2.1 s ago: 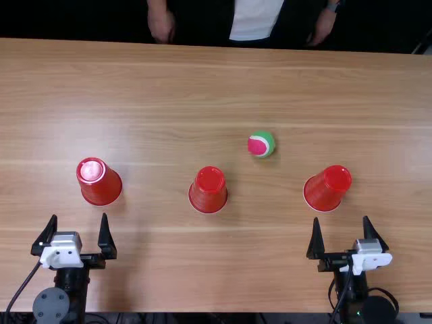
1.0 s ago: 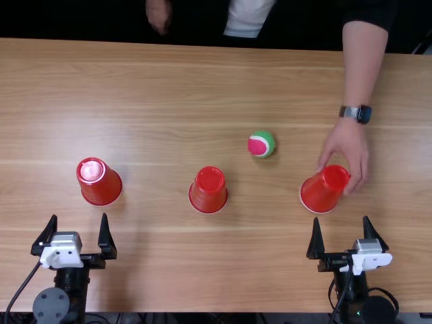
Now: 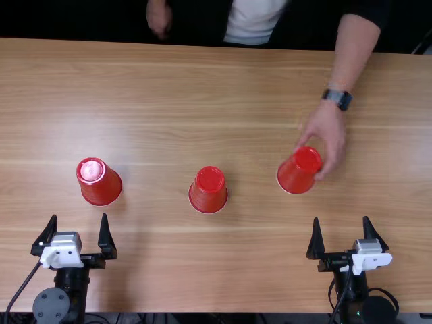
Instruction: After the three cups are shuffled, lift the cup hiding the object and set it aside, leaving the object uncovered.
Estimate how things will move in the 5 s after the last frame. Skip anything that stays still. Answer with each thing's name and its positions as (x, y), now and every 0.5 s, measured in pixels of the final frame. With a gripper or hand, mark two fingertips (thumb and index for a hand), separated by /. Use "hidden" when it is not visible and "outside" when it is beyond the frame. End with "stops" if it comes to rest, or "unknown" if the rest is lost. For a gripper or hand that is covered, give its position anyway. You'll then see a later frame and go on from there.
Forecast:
red plastic cup: (299, 171) (316, 192) (315, 192) (296, 181) (208, 163) (115, 162) (106, 181) (105, 184) (105, 184) (146, 161) (234, 147)
red plastic cup: (99, 182) (99, 182) (101, 187) (141, 214) (234, 221) (310, 193) (306, 188) (306, 188) (307, 190) (262, 215) (169, 222)
hand on the left: (169, 31)/(163, 38) (169, 30)/(162, 37) (127, 112)/(121, 129) (145, 180)/(142, 203) (229, 188)/(238, 210) (288, 168)/(311, 188) (264, 159)/(284, 177) (136, 124)/(123, 150) (109, 139)/(102, 169) (144, 122)/(143, 144) (223, 118)/(234, 131)
hand on the right: (296, 149)/(317, 178) (311, 171)/(343, 201) (309, 160)/(332, 190) (295, 140)/(305, 170) (215, 119)/(208, 146) (124, 122)/(109, 141) (115, 140)/(122, 158) (231, 112)/(226, 134) (250, 150)/(258, 178) (251, 174)/(265, 206) (168, 173)/(165, 211)

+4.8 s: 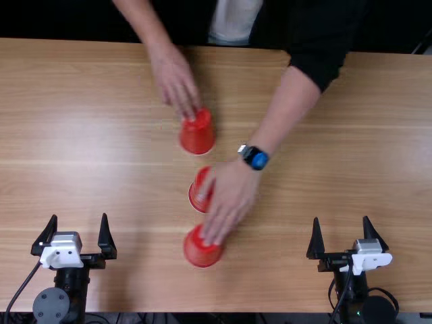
red plastic cup: (197, 131) (289, 172) (314, 185) stops
red plastic cup: (204, 246) (117, 187) (99, 178) stops
hand on the left: (194, 96)/(199, 111) (268, 151)/(287, 161) (280, 145)/(304, 151) (179, 44)/(174, 54) (153, 24)/(146, 33) (158, 25)/(154, 33) (161, 23)/(157, 31) (161, 24)/(157, 31) (161, 28)/(158, 36) stops
hand on the right: (200, 199)/(203, 236) (120, 134)/(110, 173) (90, 125)/(89, 146) (247, 48)/(251, 58) (300, 33)/(300, 40) (304, 34)/(304, 40) (303, 34)/(303, 39) (301, 38)/(301, 43) (302, 43)/(303, 48) stops
robot's left gripper: (54, 215)/(102, 213) (54, 215)/(102, 213) (54, 215)/(102, 213) (54, 215)/(102, 213) (54, 215)/(102, 213) (54, 215)/(102, 213) (66, 217)/(113, 221) (36, 214)/(91, 213) (29, 213)/(86, 209) (34, 213)/(89, 208) (36, 211)/(91, 206)
robot's right gripper: (318, 217)/(366, 215) (318, 217)/(366, 215) (318, 217)/(366, 215) (318, 217)/(366, 215) (318, 217)/(366, 215) (318, 217)/(366, 215) (320, 217)/(368, 215) (342, 210)/(400, 208) (337, 201)/(391, 199) (332, 205)/(383, 203) (323, 176)/(370, 172)

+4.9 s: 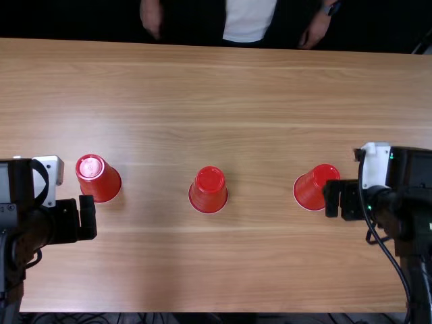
red plastic cup: (316, 187) (316, 187) (316, 187) (317, 188) (319, 189) (334, 185) (359, 178) (379, 194) (383, 217) (380, 219) (377, 217)
robot's right gripper: (325, 187)/(373, 183) (316, 168)/(359, 165) (308, 175)/(348, 173) (304, 180)/(342, 177) (311, 174)/(335, 173) (318, 166)/(343, 165) (345, 160)/(372, 161) (380, 182)/(407, 189) (382, 202)/(408, 211) (383, 190)/(420, 201) (360, 164)/(404, 169)

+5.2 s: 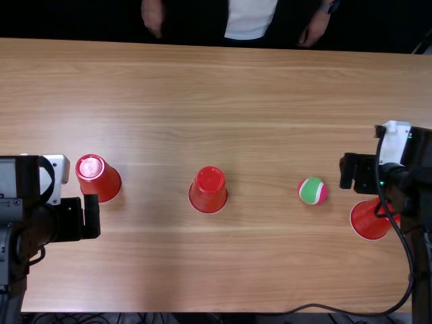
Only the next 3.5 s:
robot's left gripper: (41, 210)/(95, 206) (39, 214)/(94, 210) (38, 239)/(94, 235) (43, 253)/(95, 249) (45, 228)/(96, 226) (50, 214)/(100, 214) (54, 212)/(102, 212) (57, 214)/(104, 214)
robot's right gripper: (340, 159)/(386, 160) (300, 170)/(346, 163) (312, 203)/(361, 196) (316, 227)/(365, 222) (327, 226)/(377, 225) (339, 218)/(391, 219) (328, 214)/(376, 215) (324, 215)/(370, 216)

